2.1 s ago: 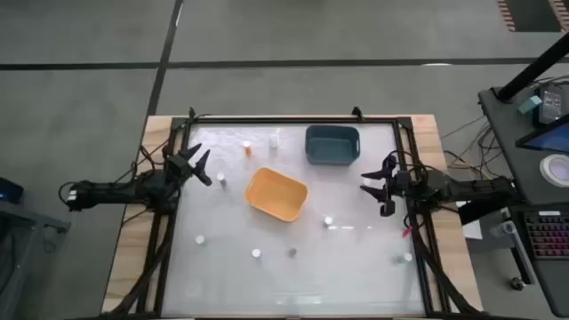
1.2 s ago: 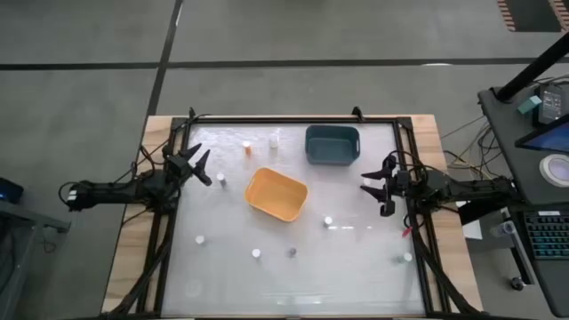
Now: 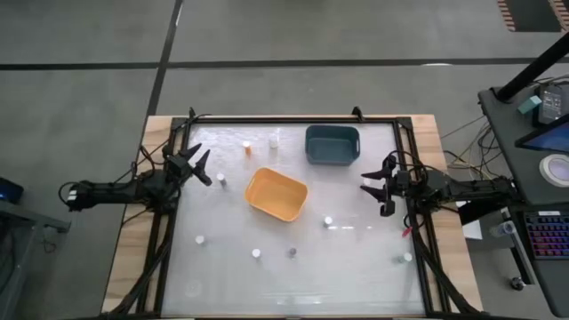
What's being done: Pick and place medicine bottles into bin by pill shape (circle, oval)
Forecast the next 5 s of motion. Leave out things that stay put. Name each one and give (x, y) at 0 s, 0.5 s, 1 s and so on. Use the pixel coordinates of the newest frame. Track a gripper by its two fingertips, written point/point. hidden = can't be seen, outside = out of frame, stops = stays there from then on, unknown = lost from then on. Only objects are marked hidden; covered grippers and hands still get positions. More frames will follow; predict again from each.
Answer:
robot's left gripper: (203, 146)/(210, 151) (203, 146)/(210, 151) (203, 146)/(210, 151) (203, 146)/(210, 151) (206, 148)/(209, 149) (205, 147)/(208, 148) (202, 144)/(204, 143) (205, 139)/(207, 141) (220, 136)/(224, 138) (223, 159)/(231, 160) (217, 170)/(225, 172)
robot's right gripper: (357, 189)/(358, 179) (357, 189)/(358, 179) (357, 189)/(358, 179) (357, 189)/(358, 179) (357, 186)/(358, 179) (363, 169)/(365, 162) (377, 159)/(380, 149) (381, 154)/(385, 144) stops

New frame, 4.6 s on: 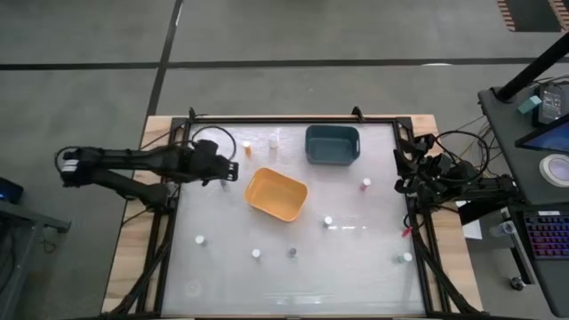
robot's left gripper: (220, 165)/(228, 166) (217, 171)/(225, 172) (217, 173)/(225, 175) (216, 173)/(225, 175) (216, 173)/(226, 176) (217, 175)/(227, 177) (219, 175)/(224, 176) (228, 171)/(233, 173) (258, 167)/(262, 170) (267, 177)/(271, 180) (275, 181)/(279, 185)

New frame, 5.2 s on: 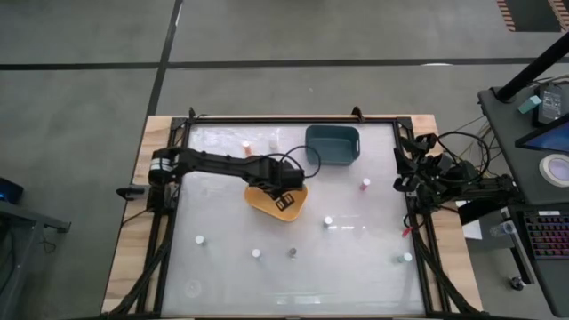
robot's left gripper: (273, 182)/(276, 187) (273, 183)/(277, 188) (272, 183)/(275, 187) (270, 182)/(276, 191) (270, 178)/(276, 188) (293, 186)/(294, 199) (285, 182)/(285, 195) (268, 166)/(270, 180) (263, 170)/(265, 183) (260, 164)/(263, 177) (245, 155)/(249, 169)
robot's right gripper: (382, 151)/(387, 141) (382, 151)/(387, 141) (382, 151)/(387, 141) (382, 151)/(387, 141) (382, 151)/(387, 141) (381, 151)/(386, 141) (375, 156)/(377, 147) (367, 157)/(369, 150) (348, 164)/(351, 157) (337, 193)/(340, 187) (356, 213)/(363, 207)

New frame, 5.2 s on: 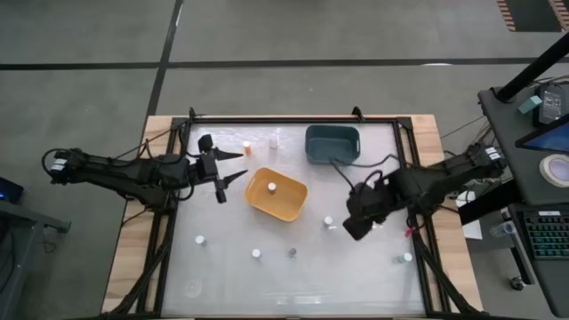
robot's left gripper: (243, 155)/(247, 168) (246, 157)/(250, 171) (246, 157)/(250, 170) (246, 157)/(250, 170) (246, 157)/(250, 170) (246, 157)/(250, 170) (246, 157)/(250, 170) (248, 158)/(251, 172) (252, 162)/(255, 176) stops
robot's right gripper: (360, 230)/(367, 223) (392, 262)/(401, 256) (404, 262)/(416, 257) (402, 262)/(416, 255) (401, 263)/(413, 257) (404, 261)/(411, 258) (404, 263)/(410, 260) (361, 241)/(366, 237) (322, 184)/(325, 179) (327, 134)/(331, 129) (337, 126)/(341, 122)

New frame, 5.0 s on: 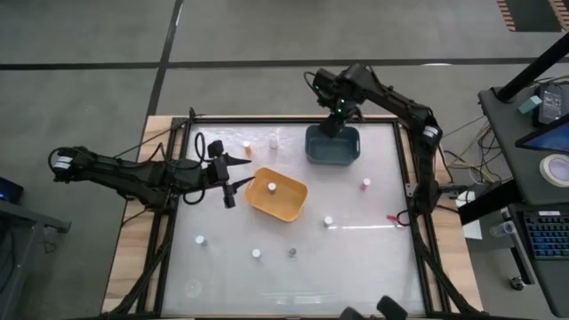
robot's left gripper: (251, 161)/(254, 175) (251, 161)/(254, 175) (251, 161)/(254, 175) (251, 161)/(254, 175) (251, 161)/(254, 175) (251, 161)/(254, 175) (251, 162)/(254, 175) (256, 166)/(260, 179) (266, 190)/(268, 200) (256, 219)/(261, 220) (222, 260)/(231, 262)
robot's right gripper: (337, 126)/(341, 122) (336, 130)/(339, 126) (329, 134)/(332, 130) (325, 133)/(328, 129) (323, 139)/(327, 135) (319, 138)/(326, 131) (316, 138)/(322, 130) (302, 160)/(306, 149) (307, 177)/(308, 164) (321, 181)/(320, 167) (322, 181)/(322, 167)

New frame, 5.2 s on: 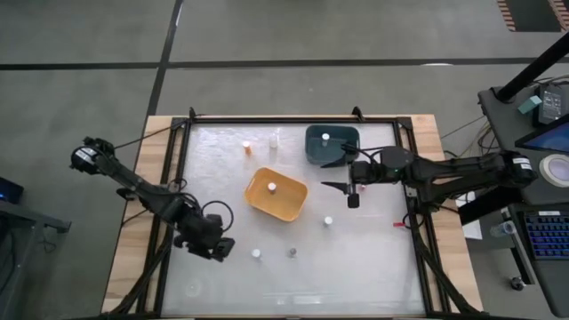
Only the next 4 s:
robot's left gripper: (210, 260)/(220, 262) (189, 243)/(200, 248) (193, 239)/(203, 245) (194, 239)/(203, 245) (197, 241)/(202, 244) (225, 229)/(229, 232) (248, 205)/(252, 208) (256, 186)/(259, 191) (257, 189)/(260, 194)

